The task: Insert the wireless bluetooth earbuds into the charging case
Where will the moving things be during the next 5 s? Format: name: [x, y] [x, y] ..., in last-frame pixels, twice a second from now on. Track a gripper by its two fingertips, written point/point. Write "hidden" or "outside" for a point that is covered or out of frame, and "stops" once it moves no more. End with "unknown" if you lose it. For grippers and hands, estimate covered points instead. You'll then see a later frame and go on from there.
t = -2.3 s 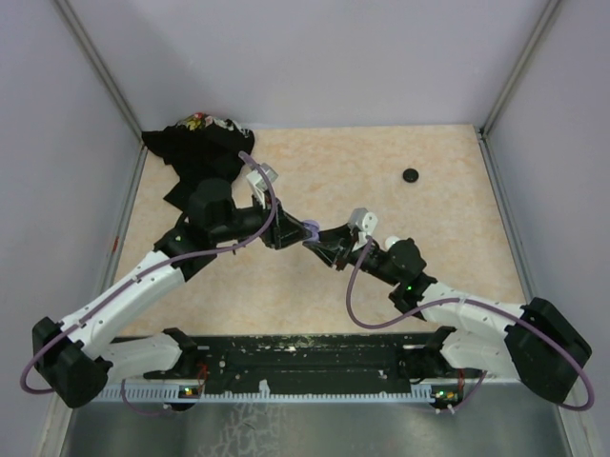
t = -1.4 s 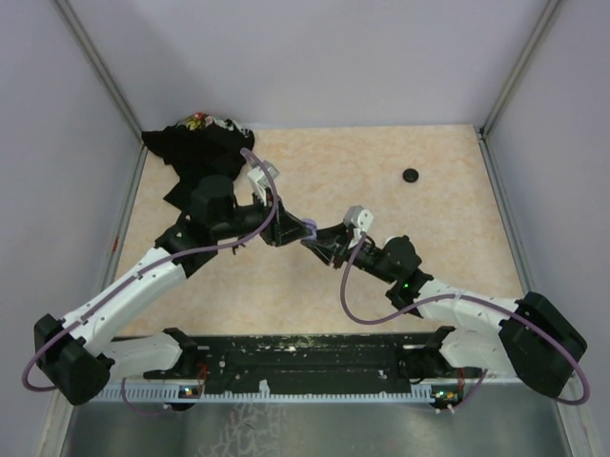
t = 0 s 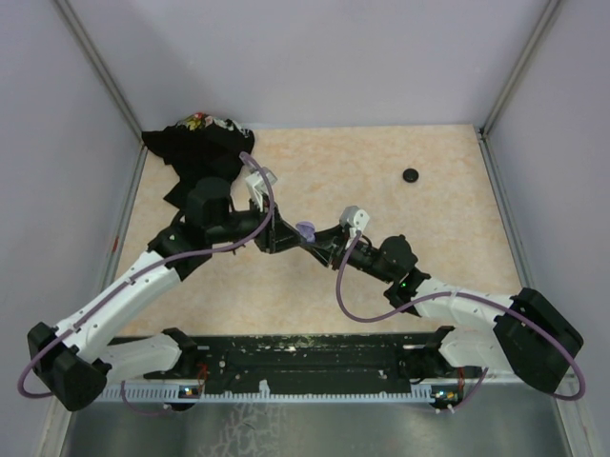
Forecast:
purple charging case: [306, 231] [306, 231] [307, 229] [321, 230] [325, 230] stops
robot's left gripper: [301, 235]/[306, 240] [306, 239]/[311, 244] [300, 231]/[307, 237] [262, 224]/[276, 226] [249, 230]/[263, 230] [254, 231]/[267, 231] [249, 246]/[262, 245] [238, 252]/[252, 252] [242, 236]/[253, 235] [241, 241]/[251, 240] [236, 239]/[248, 238]
robot's right gripper: [300, 242]/[304, 236] [300, 242]/[304, 236] [302, 239]/[305, 233] [317, 239]/[321, 234] [321, 239]/[326, 234] stops

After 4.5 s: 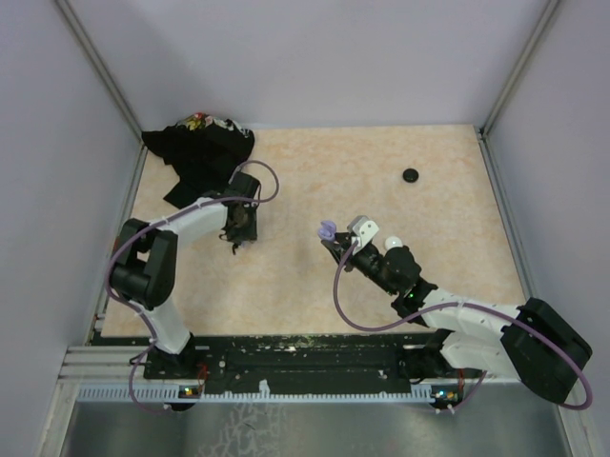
purple earbud: [243, 243] [241, 242] [241, 242] [243, 240] [245, 238] [247, 237] hidden [251, 236] stops
robot's left gripper: [240, 241]/[251, 240] [236, 238]/[248, 237] [234, 239]/[246, 238] [236, 240]/[246, 240] [240, 237]/[247, 237] [248, 242]/[253, 242] [248, 247]/[255, 246] [247, 231]/[253, 231] [248, 234]/[253, 234] [247, 235]/[255, 235] [255, 231]/[262, 231]

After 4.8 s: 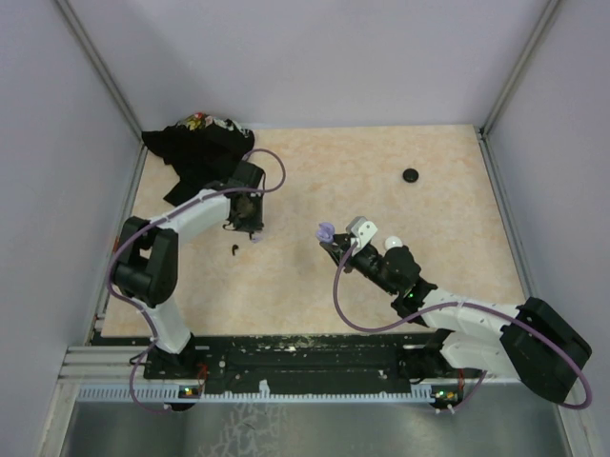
purple charging case: [325, 232] [325, 232] [325, 232] [324, 233] [324, 233] [324, 234] [324, 234] [324, 234] [324, 234] [323, 229] [321, 219]
purple earbud: [255, 237] hidden hidden [252, 249] [252, 249] [252, 251] [250, 253] [250, 252] [255, 249] hidden hidden
robot's left gripper: [251, 231]/[259, 230] [259, 236]/[267, 236] [256, 256]/[262, 256] [248, 248]/[258, 249] [250, 243]/[258, 246] [252, 249]/[258, 252] [249, 252]/[257, 255] [250, 252]/[256, 255] [254, 251]/[257, 252] [268, 215]/[271, 215] [289, 204]/[292, 204]
robot's right gripper: [321, 241]/[326, 235] [321, 241]/[325, 236] [321, 242]/[325, 236] [320, 242]/[325, 237] [320, 242]/[325, 237] [320, 243]/[325, 237] [321, 243]/[325, 238] [320, 244]/[325, 238] [320, 243]/[325, 238] [319, 239]/[324, 234] [316, 228]/[321, 222]

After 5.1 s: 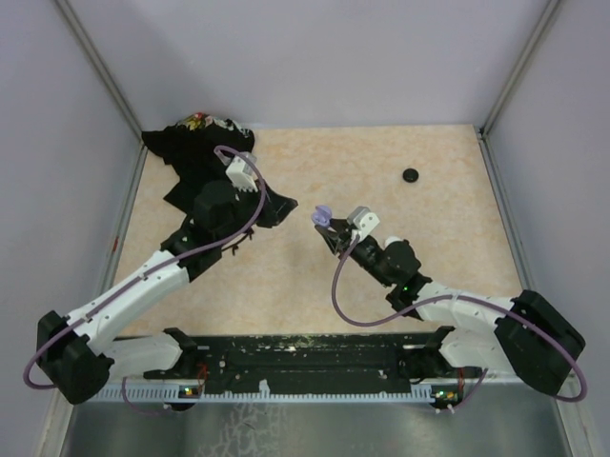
robot's left gripper: [293, 202]/[296, 202] [308, 201]/[310, 202] [315, 202]/[317, 202] [320, 202]/[322, 202] [320, 205]/[323, 205] [322, 207]/[326, 208] [313, 206]/[325, 207] [297, 194]/[318, 202] [305, 204]/[320, 217] [316, 215]/[324, 227] [313, 214]/[320, 227]
robot's right gripper: [316, 224]/[322, 218] [318, 214]/[324, 209] [318, 214]/[324, 209] [318, 216]/[324, 211] [318, 216]/[324, 211] [319, 218]/[325, 213] [320, 220]/[325, 215] [317, 226]/[322, 220] [312, 229]/[316, 222] [308, 231]/[310, 224] [308, 231]/[310, 226]

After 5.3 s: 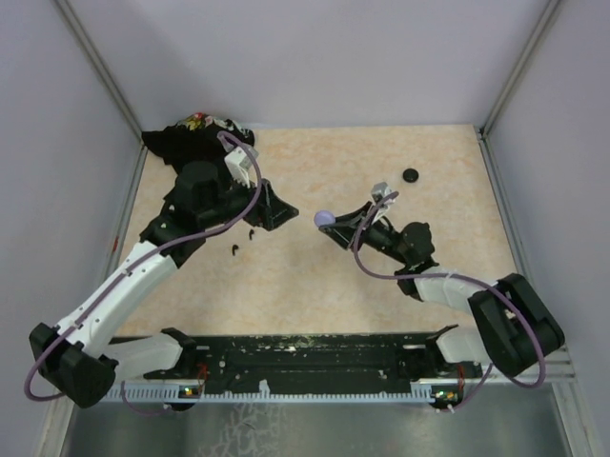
purple charging case: [324, 219] [352, 230] [380, 241] [403, 251] stops
robot's left gripper: [279, 200]/[298, 211] [222, 201]/[254, 209] [205, 209]/[239, 214] [200, 209]/[234, 212] [199, 209]/[233, 212] [199, 210]/[233, 212] [200, 211]/[233, 214] [199, 212]/[232, 214] [198, 212]/[231, 214] [199, 211]/[232, 213] [205, 212]/[237, 215]
robot's right gripper: [321, 224]/[324, 221] [365, 227]/[369, 227] [405, 244]/[409, 247] [398, 253]/[402, 257] [395, 248]/[405, 256] [399, 231]/[421, 241] [408, 196]/[431, 199] [405, 177]/[427, 177] [400, 180]/[419, 179] [401, 178]/[416, 177] [388, 193]/[402, 191]

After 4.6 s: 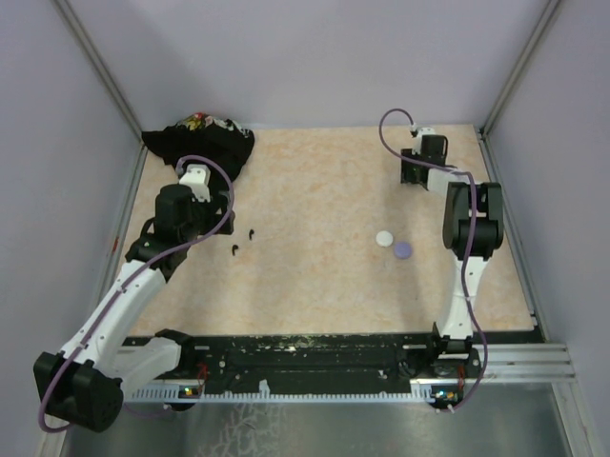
robot's left gripper: [199, 211]/[232, 213] [209, 212]/[240, 215] [235, 203]/[260, 205] [271, 207]/[285, 206] [301, 223]/[310, 223] [313, 225]/[316, 226] [302, 215]/[305, 217] [307, 217]/[308, 222] [309, 225]/[309, 230] [310, 227]/[310, 232] [308, 222]/[308, 230]
robot's right gripper: [401, 178]/[416, 177] [376, 197]/[391, 194] [328, 207]/[342, 199] [305, 224]/[317, 210] [301, 233]/[313, 218] [304, 237]/[317, 221] [310, 239]/[326, 214] [311, 239]/[318, 216] [307, 238]/[308, 222] [306, 240]/[306, 227] [305, 236]/[304, 230]

